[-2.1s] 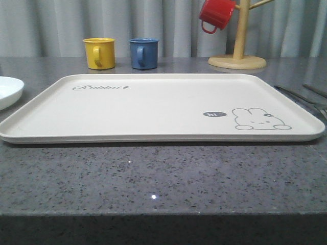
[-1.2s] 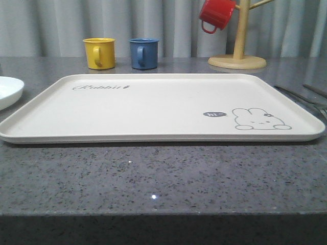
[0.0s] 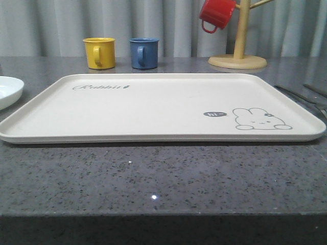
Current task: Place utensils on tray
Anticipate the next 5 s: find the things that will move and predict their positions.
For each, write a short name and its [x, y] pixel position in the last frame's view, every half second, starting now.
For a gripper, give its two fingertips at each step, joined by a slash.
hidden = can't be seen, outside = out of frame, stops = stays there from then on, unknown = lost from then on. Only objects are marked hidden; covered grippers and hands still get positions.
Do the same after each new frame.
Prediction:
white plate: [8, 92] [9, 78] [11, 64] [33, 22] [104, 77] [107, 101] stops
robot's left gripper: outside outside outside outside/[30, 0] [128, 71]/[129, 71] [130, 79]/[141, 90] [61, 12]/[61, 12] outside outside outside outside

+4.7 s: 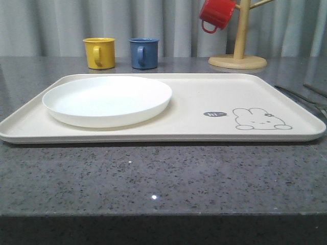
metal fork: [307, 101] [307, 101] [307, 101] [283, 70] [227, 81] [200, 106] [198, 109] stops
robot's right gripper: outside [323, 73]/outside [311, 102]/[325, 102] [323, 51]/outside [216, 76]/[220, 76] [196, 94]/[202, 94] [187, 89]/[206, 91] [252, 28]/[272, 29] outside outside outside

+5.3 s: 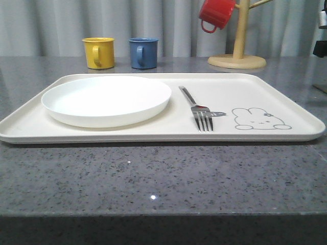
pair of metal chopsticks: [321, 89] [315, 57] [240, 93] [236, 106] [232, 109] stops
robot's right gripper: outside outside [237, 85]/[247, 86] [233, 96]/[242, 98] [229, 95]/[246, 98] [302, 41]/[320, 42] outside outside outside outside [300, 30]/[306, 30]

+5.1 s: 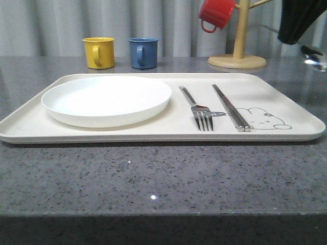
metal spoon: [303, 50] [283, 93] [273, 111] stops
robot's right gripper: [289, 36]/[294, 37] [264, 86]/[269, 87] [257, 95]/[269, 97] [273, 41]/[292, 43] outside outside outside outside stops

